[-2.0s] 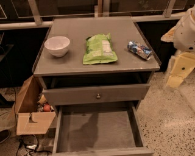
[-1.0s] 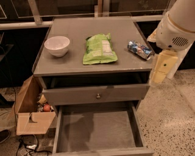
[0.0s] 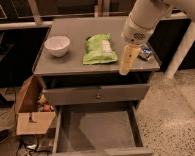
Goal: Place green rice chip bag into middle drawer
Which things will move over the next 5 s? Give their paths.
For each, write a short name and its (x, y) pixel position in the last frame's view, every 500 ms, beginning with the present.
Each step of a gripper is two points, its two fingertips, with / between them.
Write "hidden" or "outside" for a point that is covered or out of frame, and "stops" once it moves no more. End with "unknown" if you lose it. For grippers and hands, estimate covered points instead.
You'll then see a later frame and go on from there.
robot gripper: (123, 73)/(126, 52) (118, 68)/(120, 48) (112, 62)/(114, 44) (107, 58)/(108, 40) (104, 55)/(105, 38) (102, 54)/(103, 38) (103, 58)/(104, 41) (100, 60)/(101, 44) (99, 64)/(100, 47) (99, 63)/(100, 49) (98, 63)/(100, 51)

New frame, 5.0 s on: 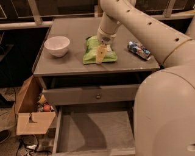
green rice chip bag: (100, 50) (100, 49) (100, 48) (101, 46) (103, 44) (102, 40) (101, 29) (103, 26) (105, 27) (116, 36) (124, 48)
robot gripper: (98, 63)/(100, 51) (98, 60)/(100, 53) (98, 58)/(99, 55) (100, 54)/(101, 51) (102, 50)/(102, 48) (102, 44)/(102, 42) (100, 34)/(101, 31) (103, 30)/(104, 27) (105, 31)/(105, 28) (114, 40)/(115, 37) (121, 51)/(122, 48)

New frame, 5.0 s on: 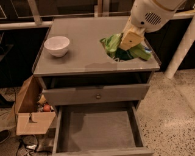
green rice chip bag: (124, 48) (126, 52) (129, 70) (127, 88) (121, 99) (115, 109) (113, 113) (109, 116) (107, 117) (107, 118) (105, 121)
robot gripper: (121, 51)/(122, 48) (123, 56)/(123, 53) (125, 74)/(126, 71) (124, 92)/(124, 88) (118, 102)/(118, 99) (112, 113)/(112, 110) (110, 116)/(111, 113) (106, 119)/(106, 116) (104, 120)/(105, 117) (104, 121)/(105, 118) (102, 123)/(103, 121)

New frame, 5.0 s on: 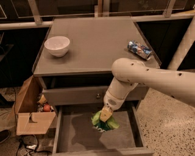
green rice chip bag: (105, 121) (104, 121) (103, 121) (104, 122) (107, 123) (108, 124) (108, 122) (110, 122) (112, 123) (114, 124) (112, 127)
robot gripper: (102, 123)/(103, 121) (101, 123)/(102, 121) (100, 123)/(102, 121) (101, 123)/(102, 121) (104, 125)/(105, 123) (105, 125)/(106, 124) (105, 123)/(107, 122) (107, 123)/(109, 122) (109, 123)/(111, 123) (110, 124)/(112, 124) (108, 127)/(110, 127)

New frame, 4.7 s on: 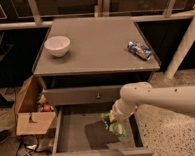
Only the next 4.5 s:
green rice chip bag: (114, 124) (111, 128) (108, 128) (106, 128) (105, 130) (105, 132) (104, 134) (104, 136) (104, 137) (104, 139)
robot gripper: (110, 124)/(112, 124) (107, 128)/(109, 128) (104, 128)/(107, 128) (103, 128)/(105, 128) (102, 130)/(104, 130) (101, 132)/(104, 133) (101, 134)/(104, 135) (100, 136)/(104, 136) (97, 136)/(106, 137) (94, 136)/(108, 137)

